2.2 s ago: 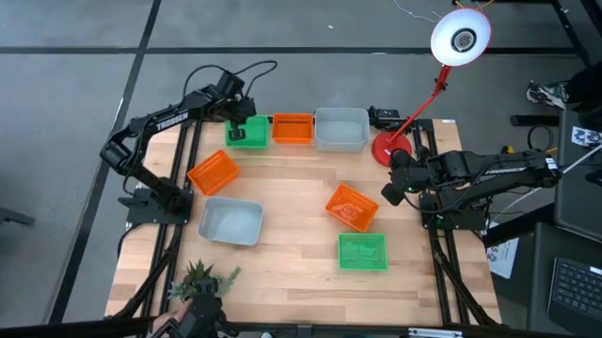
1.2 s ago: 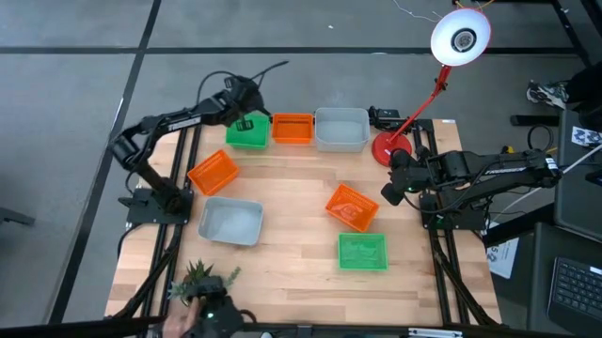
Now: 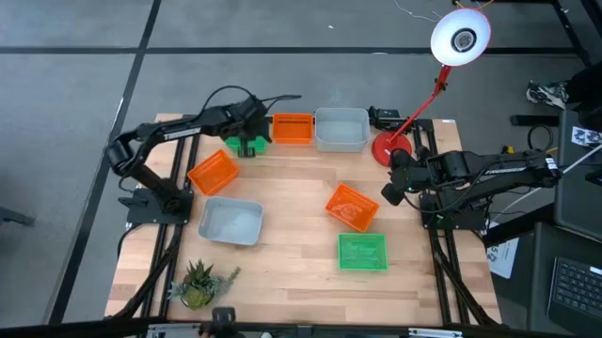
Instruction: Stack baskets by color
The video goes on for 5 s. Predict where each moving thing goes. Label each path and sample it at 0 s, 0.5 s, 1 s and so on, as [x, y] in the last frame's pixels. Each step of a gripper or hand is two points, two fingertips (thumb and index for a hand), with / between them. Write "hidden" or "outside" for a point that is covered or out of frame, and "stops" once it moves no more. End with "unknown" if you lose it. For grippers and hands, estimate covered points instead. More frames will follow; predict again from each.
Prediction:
green basket: [362, 252] [362, 252] [362, 252] [362, 252] [362, 252] [362, 252] [362, 252] [362, 252] [362, 252] [308, 236] [303, 234]
orange basket: [214, 173] [214, 173] [214, 173] [214, 173] [214, 173] [245, 171] [276, 168] [294, 167] stops
orange basket: [352, 207] [352, 207] [352, 207] [352, 207] [352, 207] [352, 207] [352, 207] [352, 207] [352, 207] [331, 192] [329, 192]
robot's left gripper: [254, 131]/[254, 131] [248, 157]/[248, 157] [251, 146]/[251, 146] [246, 156]/[246, 156] [231, 171]/[231, 171] [289, 179]/[289, 179] [243, 167]/[243, 167] [237, 162]/[237, 162] [239, 164]/[239, 164] [248, 162]/[248, 162] [281, 196]/[281, 196]
robot's right gripper: [389, 174]/[393, 170] [389, 174]/[392, 170] [389, 174]/[392, 170] [389, 174]/[392, 170] [389, 174]/[392, 170] [389, 174]/[392, 170] [370, 193]/[372, 189] [376, 232]/[377, 228] [399, 259]/[401, 254] [341, 237]/[342, 233] [365, 227]/[367, 222]

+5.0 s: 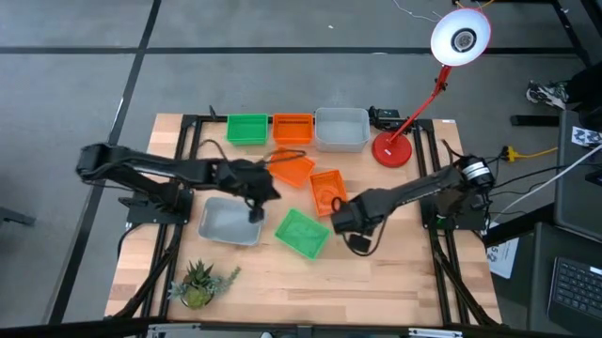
green basket: [303, 234] [303, 234] [303, 235] [301, 232] [286, 197] [253, 126] [248, 125] stops
hand on the left: outside outside outside outside outside [195, 329]/[190, 317] [184, 316]/[180, 299] [187, 312]/[187, 293] [191, 307]/[193, 286] [197, 305]/[200, 283] [206, 304]/[207, 283]
robot's left gripper: [281, 196]/[281, 196] [306, 205]/[305, 210] [310, 212]/[307, 220] [305, 220]/[305, 222] [282, 174]/[282, 174] [244, 115]/[244, 115] [243, 115]/[243, 115] [242, 109]/[242, 109] [246, 112]/[246, 113] [245, 107]/[245, 112] [252, 97]/[252, 102]
robot's right gripper: [365, 227]/[367, 222] [395, 233]/[398, 229] [399, 234]/[402, 230] [397, 235]/[400, 231] [396, 236]/[399, 232] [394, 237]/[397, 232] stops

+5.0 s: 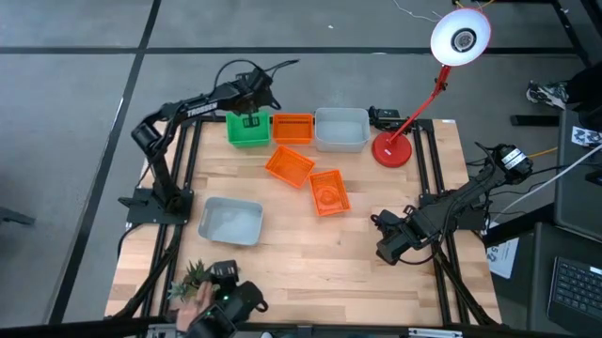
orange basket: [291, 166] [291, 166] [291, 166] [291, 166] [291, 166] [291, 166] [291, 166] [290, 166] [284, 164] [279, 162] [271, 161]
orange basket: [329, 192] [329, 192] [329, 192] [329, 192] [329, 192] [329, 192] [329, 192] [328, 191] [324, 186] [320, 181] [311, 181]
robot's left gripper: [252, 97]/[252, 102] [252, 104]/[253, 108] [254, 112]/[255, 118] [254, 152]/[254, 156] [249, 142]/[250, 146] [250, 147]/[251, 151] [226, 168]/[227, 172] [208, 183]/[210, 187] [216, 170]/[218, 175] [223, 167]/[225, 171] [224, 166]/[226, 171]
robot's right gripper: [390, 239]/[393, 235] [390, 239]/[393, 235] [390, 239]/[393, 235] [390, 239]/[393, 235] [390, 239]/[393, 235] [390, 239]/[393, 235] [357, 224]/[359, 220] [330, 205]/[332, 200] [336, 189]/[338, 185] [311, 181]/[313, 178] [278, 193]/[279, 188]

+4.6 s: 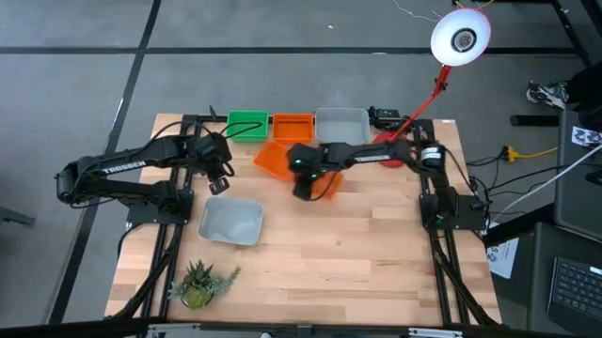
orange basket: [277, 161] [270, 161] [262, 160] stops
orange basket: [319, 180] [309, 181] [299, 181] stops
gray basket: [230, 221] [230, 221] [230, 221] [230, 221] [280, 230] [295, 233] [299, 234] stops
robot's left gripper: [223, 167]/[225, 171] [224, 166]/[226, 170] [205, 184]/[207, 188] [221, 214]/[221, 214] [296, 224]/[296, 224] [252, 201]/[252, 201] [231, 195]/[231, 195] [245, 188]/[245, 188] [244, 193]/[244, 193] [245, 196]/[245, 196] [244, 198]/[244, 198]
robot's right gripper: [298, 182]/[299, 178] [274, 198]/[274, 193] [293, 207]/[294, 202] [351, 194]/[353, 189] [387, 209]/[389, 204] [377, 223]/[379, 218] [332, 221]/[333, 216] [303, 223]/[304, 217] [292, 244]/[293, 238] [289, 250]/[289, 244] [288, 252]/[290, 238]

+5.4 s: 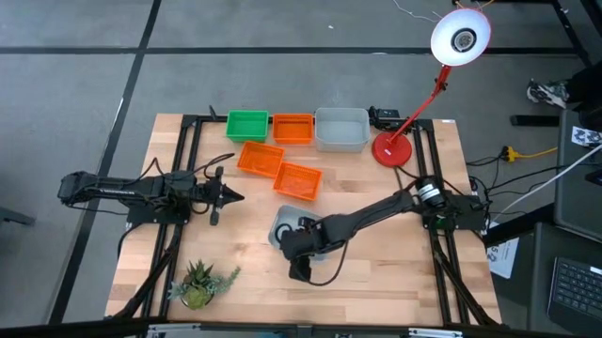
gray basket: [301, 233] [302, 231] [305, 206] [309, 174] [338, 115] [342, 114] [341, 121] [341, 124] stops
robot's right gripper: [290, 259]/[293, 246] [298, 257]/[302, 247] [302, 261]/[302, 261] [318, 200]/[318, 200] [345, 138]/[345, 138] [350, 137]/[350, 137] [345, 140]/[345, 140] [346, 139]/[346, 134] [346, 136]/[347, 130] [342, 144]/[343, 139] [307, 167]/[307, 162]

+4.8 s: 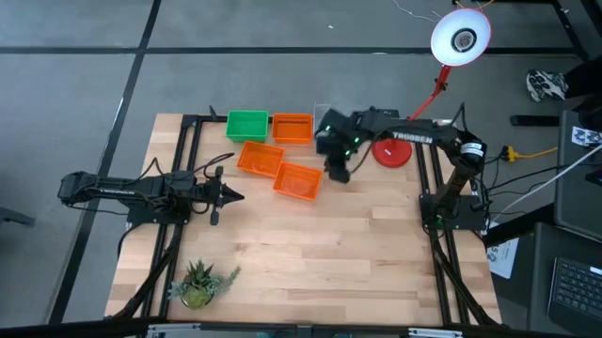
orange basket: [297, 181] [297, 181] [297, 181] [296, 186] [291, 166] [275, 106] [285, 114] [294, 122] [296, 126] [295, 129] [290, 135]
hand on the right: outside outside outside outside outside [316, 329]/[313, 315] [318, 307]/[313, 289] [323, 310]/[321, 292] [325, 312]/[322, 293] [323, 313]/[319, 291] [316, 322]/[310, 300]
robot's right gripper: [326, 170]/[326, 165] [300, 167]/[301, 161] [302, 171]/[302, 166] [303, 176]/[303, 175] [293, 157]/[293, 157] [282, 85]/[282, 85] [287, 102]/[287, 102] [301, 111]/[301, 111] [300, 112]/[300, 112] [299, 116]/[299, 111] [289, 124]/[288, 118]

